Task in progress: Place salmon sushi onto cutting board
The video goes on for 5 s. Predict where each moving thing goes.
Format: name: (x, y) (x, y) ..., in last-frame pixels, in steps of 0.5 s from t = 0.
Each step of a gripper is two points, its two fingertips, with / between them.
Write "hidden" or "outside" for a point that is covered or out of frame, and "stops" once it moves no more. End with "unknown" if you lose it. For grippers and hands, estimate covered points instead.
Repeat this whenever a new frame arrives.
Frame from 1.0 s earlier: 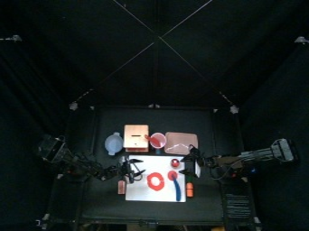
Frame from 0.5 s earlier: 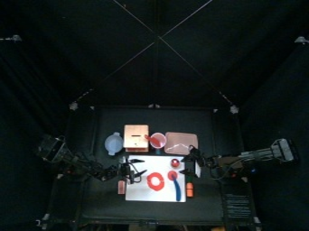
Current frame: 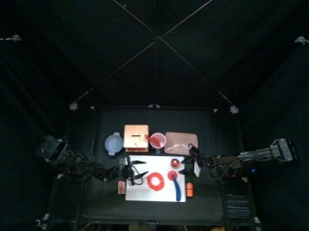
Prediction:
salmon sushi: (122, 187) (122, 187) (122, 187) (122, 187) (122, 187) hidden hidden hidden (141, 176) (143, 175) (144, 174)
robot's left gripper: (144, 163)/(146, 174) (144, 162)/(146, 174) (141, 160)/(145, 170) (126, 167)/(134, 172) (115, 181)/(125, 185) (117, 185)/(126, 189) (116, 185)/(125, 188) (124, 183)/(132, 187) (137, 173)/(144, 176) (139, 171)/(147, 174) (141, 168)/(148, 175)

